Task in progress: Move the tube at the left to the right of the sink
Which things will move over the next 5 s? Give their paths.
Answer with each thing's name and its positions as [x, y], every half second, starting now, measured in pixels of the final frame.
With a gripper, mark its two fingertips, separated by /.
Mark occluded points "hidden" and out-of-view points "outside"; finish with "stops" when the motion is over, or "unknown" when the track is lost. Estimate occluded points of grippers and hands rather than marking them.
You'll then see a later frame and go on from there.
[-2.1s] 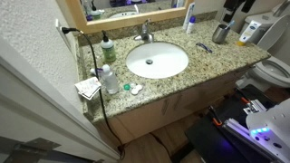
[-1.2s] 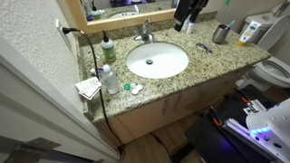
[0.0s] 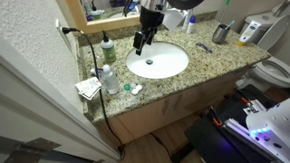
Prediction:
purple toothpaste tube: [102, 72] [102, 72] [102, 72] [102, 72] [102, 72] [102, 72] [102, 72] [102, 72] [102, 72] [100, 79] [99, 80]
gripper: [148, 43]/[139, 53] [145, 45]/[136, 55] [129, 54]/[119, 64] [127, 55]/[117, 65] [123, 54]/[114, 64] [122, 54]/[113, 64] [122, 58]/[113, 69] [123, 57]/[114, 67] [124, 64]/[116, 73] [119, 68]/[111, 77] [116, 70]/[109, 80]

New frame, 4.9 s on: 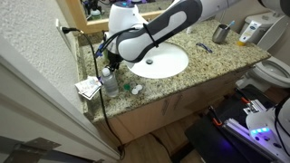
purple toothpaste tube: [99, 80] [99, 80] [98, 79] [98, 79] [97, 80] [97, 80] [97, 80] [97, 80] [102, 78] [124, 70] [154, 68]
green soap pump bottle: [108, 49] [108, 49] [108, 49] [108, 49] [107, 49] [107, 49] [107, 49] [107, 49] [108, 49] [118, 53] [141, 58]
gripper: [116, 69]/[109, 79] [115, 71]/[111, 77] [113, 74]/[112, 75] [112, 75]/[111, 77] [112, 74]/[108, 79] [107, 76]/[101, 85] [107, 77]/[103, 82] [104, 78]/[104, 78] [105, 76]/[104, 76] [127, 66]/[127, 66] [163, 60]/[163, 61]

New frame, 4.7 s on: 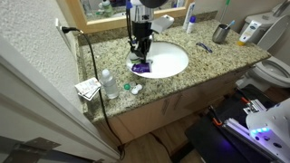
purple toothpaste tube: [140, 68] [166, 67] [191, 69] [206, 72] [217, 61] [226, 52] [232, 50] [237, 48] [238, 48] [236, 48] [231, 47]
green soap pump bottle: [135, 58] [147, 58] [151, 58] stops
gripper: [144, 63]/[144, 63] [174, 61]/[174, 61] [193, 64]/[193, 64] [215, 68]/[215, 68] [218, 60]/[218, 60] [233, 44]/[233, 44] [235, 45]/[235, 45] [243, 45]/[242, 45] [242, 45]/[242, 45] [242, 46]/[242, 46] [233, 41]/[233, 40]

